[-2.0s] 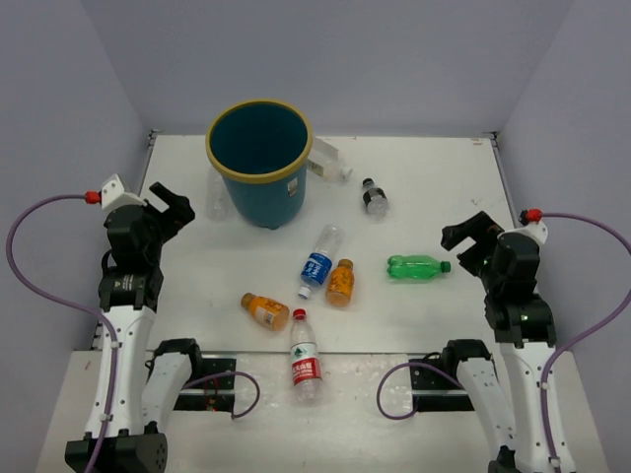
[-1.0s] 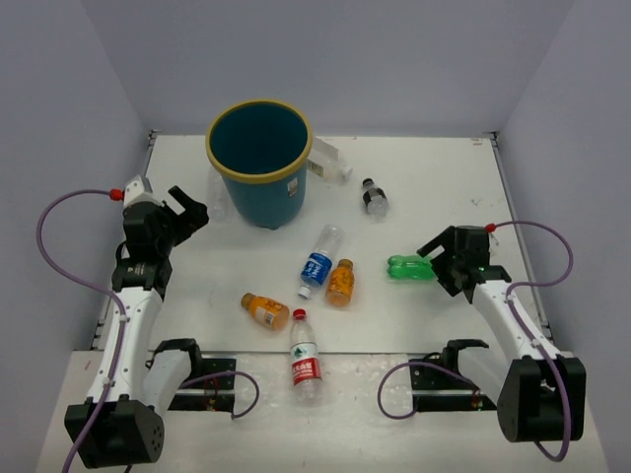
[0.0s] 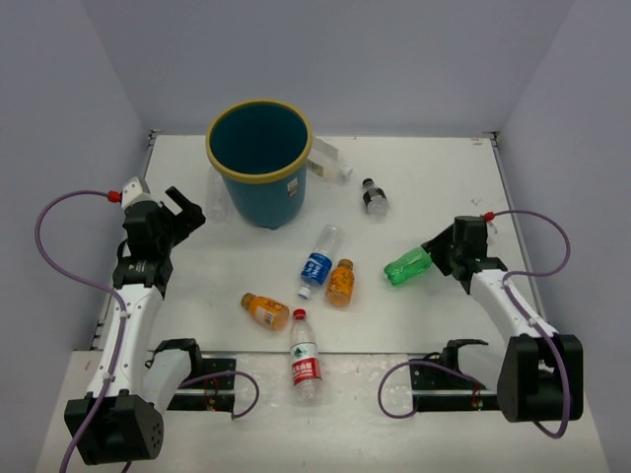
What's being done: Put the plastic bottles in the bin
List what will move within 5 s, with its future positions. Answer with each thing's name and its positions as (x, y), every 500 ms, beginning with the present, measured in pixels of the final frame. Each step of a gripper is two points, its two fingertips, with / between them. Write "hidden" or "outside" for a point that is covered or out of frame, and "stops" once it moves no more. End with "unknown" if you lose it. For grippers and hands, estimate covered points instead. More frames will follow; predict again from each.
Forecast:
green bottle: (412, 263) (401, 216) (404, 211) (410, 212) (416, 212) (419, 213) (341, 128) (282, 129) hidden hidden hidden
robot's right gripper: (424, 245)/(433, 257) (435, 179)/(435, 179) (403, 192)/(432, 207) (403, 194)/(431, 208) (411, 212)/(427, 220) (413, 211)/(426, 217) (350, 125)/(365, 122) (260, 125)/(273, 119) (261, 136)/(291, 123) (329, 143)/(366, 135) (393, 234)/(424, 244)

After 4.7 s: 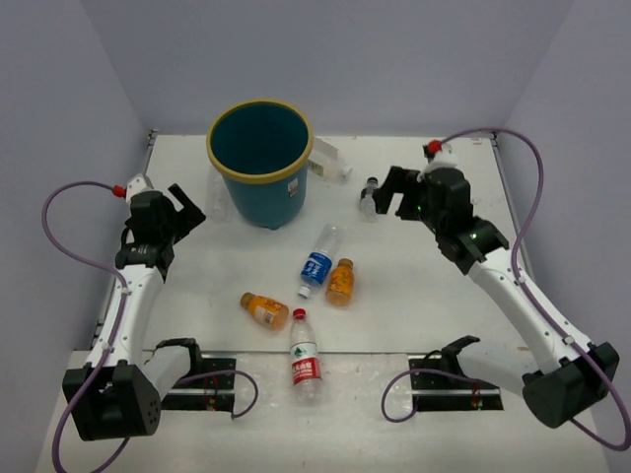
clear unlabelled bottle: (217, 192) (217, 192) (217, 192) (214, 191) (208, 188) (181, 159) (188, 118) (243, 112) (269, 148) (263, 163) (257, 173)
robot's left gripper: (169, 231)/(197, 210) (175, 227)/(204, 208) (190, 216)/(214, 202) (197, 206)/(219, 194) (213, 201)/(226, 195) (202, 199)/(216, 192) (158, 137)/(176, 128) (237, 120)/(255, 117) (247, 133)/(280, 131) (247, 138)/(280, 135) (222, 200)/(255, 196)
robot's right gripper: (373, 194)/(407, 197) (394, 227)/(425, 239) (393, 228)/(423, 239) (396, 225)/(426, 236) (398, 226)/(428, 238) (400, 229)/(430, 240) (402, 233)/(432, 244) (404, 236)/(433, 247) (403, 236)/(433, 247) (400, 239)/(430, 248) (368, 254)/(396, 260)

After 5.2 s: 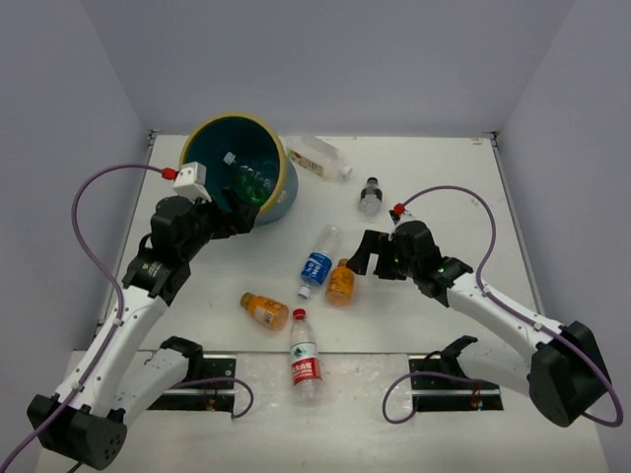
clear unlabelled bottle: (250, 175) (254, 195) hidden hidden hidden hidden hidden hidden hidden hidden hidden
teal bin with yellow rim: (240, 169) (253, 174) (241, 145) stops
orange juice bottle: (340, 284) (340, 284) (340, 284) (340, 284) (340, 284) (342, 285) (344, 254) (331, 192) (284, 120) (260, 126) hidden
robot's left gripper: (226, 210)/(257, 206) (239, 125)/(273, 119) (245, 123)/(278, 119) (242, 106)/(277, 103) (200, 198)/(236, 190) (205, 253)/(237, 241) (208, 253)/(240, 241) (211, 258)/(242, 246) (210, 258)/(242, 246) (212, 260)/(244, 248) (216, 264)/(247, 253)
robot's right gripper: (348, 264)/(376, 267) (345, 255)/(372, 259) (348, 255)/(376, 258) (350, 255)/(378, 258) (343, 265)/(371, 267) (327, 288)/(353, 291) (333, 283)/(350, 287) (318, 199)/(337, 198) (271, 132)/(292, 128) (241, 118)/(272, 111) (241, 116)/(275, 106)

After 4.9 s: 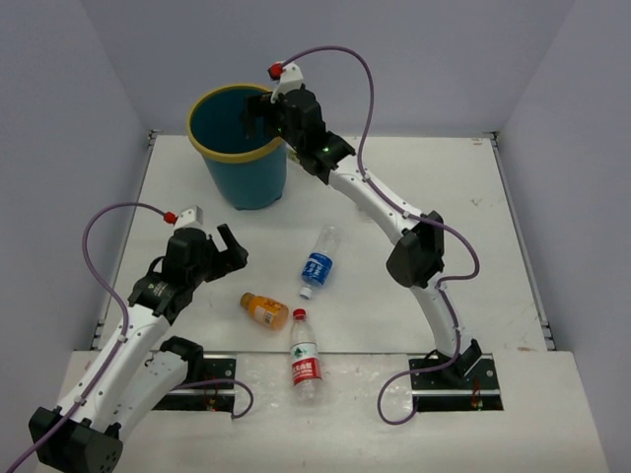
orange juice bottle: (265, 310) (265, 310) (265, 310) (262, 313) (262, 313) (250, 247) (229, 139) (225, 97) (246, 127) (261, 153) (262, 155)
robot's left gripper: (214, 264)/(245, 252) (224, 273)/(254, 260) (225, 300)/(253, 280) (245, 322)/(277, 307) (254, 316)/(277, 305) (257, 277)/(277, 268) (207, 145)/(232, 135) (199, 87)/(223, 79) (205, 102)/(241, 94) (187, 157)/(223, 146) (185, 237)/(218, 225)
robot's right gripper: (240, 117)/(274, 108) (275, 117)/(313, 110) (383, 176)/(416, 188) (413, 200)/(444, 218) (423, 211)/(453, 230) (428, 219)/(458, 239) (424, 221)/(454, 240) (407, 223)/(438, 239) (376, 231)/(408, 240) (344, 234)/(375, 238) (317, 250)/(348, 250)

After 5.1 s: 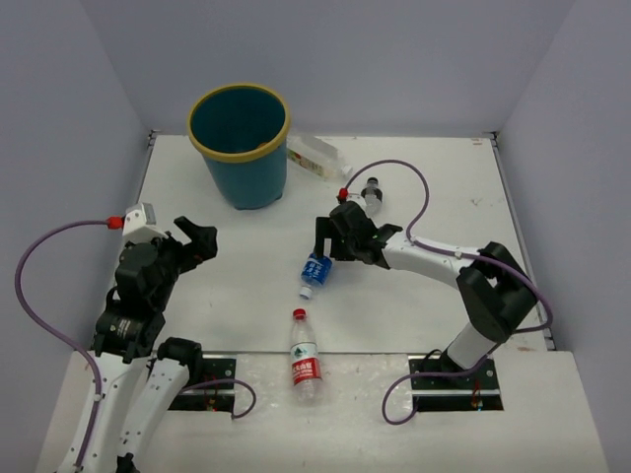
blue-label bottle: (320, 260) (326, 264) (325, 264) (326, 256) (293, 106) (261, 117) (255, 124) stops
red-label bottle: (305, 358) (305, 358) (305, 358) (305, 358) (305, 358) (305, 358) (305, 358) (305, 358) (305, 358) (302, 356) (292, 351)
robot's left gripper: (181, 241)/(214, 228) (182, 261)/(211, 242) (180, 260)/(209, 240) (180, 260)/(209, 240) (184, 260)/(213, 240) (188, 260)/(217, 242) (194, 261)/(223, 243) (230, 264)/(258, 257) (264, 296)/(293, 298) (284, 336)/(312, 346) (294, 341)/(312, 348)
robot's right gripper: (315, 252)/(346, 253) (314, 259)/(343, 260) (314, 264)/(334, 265) (315, 257)/(335, 257) (276, 103)/(302, 98) (230, 85)/(261, 73) (232, 91)/(268, 75) (359, 144)/(395, 149) (394, 237)/(425, 249) (400, 233)/(431, 247) (408, 236)/(439, 251)

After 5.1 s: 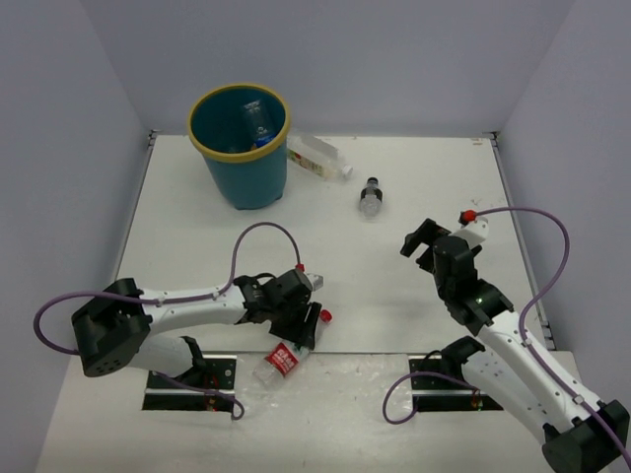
red-label bottle: (291, 350) (320, 249) (245, 59) (221, 86) (222, 119) (219, 126) stops
small black-capped bottle: (371, 198) (371, 198) (371, 198) (371, 198) (371, 198) (371, 198) (371, 198) (371, 198) (371, 196) (363, 131) (275, 91)
robot's left gripper: (296, 339)/(313, 346) (316, 221)/(338, 227) (221, 42)/(247, 32) (200, 77)/(221, 69) (185, 74)/(224, 59) (183, 128)/(221, 113) (193, 225)/(227, 211) (187, 233)/(221, 218) (190, 244)/(223, 228) (188, 244)/(220, 227) (188, 249)/(220, 232)
robot's right gripper: (408, 236)/(439, 251) (408, 236)/(439, 251) (407, 237)/(438, 251) (406, 241)/(438, 255) (405, 242)/(437, 255) (388, 211)/(420, 221) (358, 191)/(389, 197) (357, 200)/(380, 204) (361, 199)/(380, 203) (344, 132)/(366, 134) (256, 93)/(279, 91)

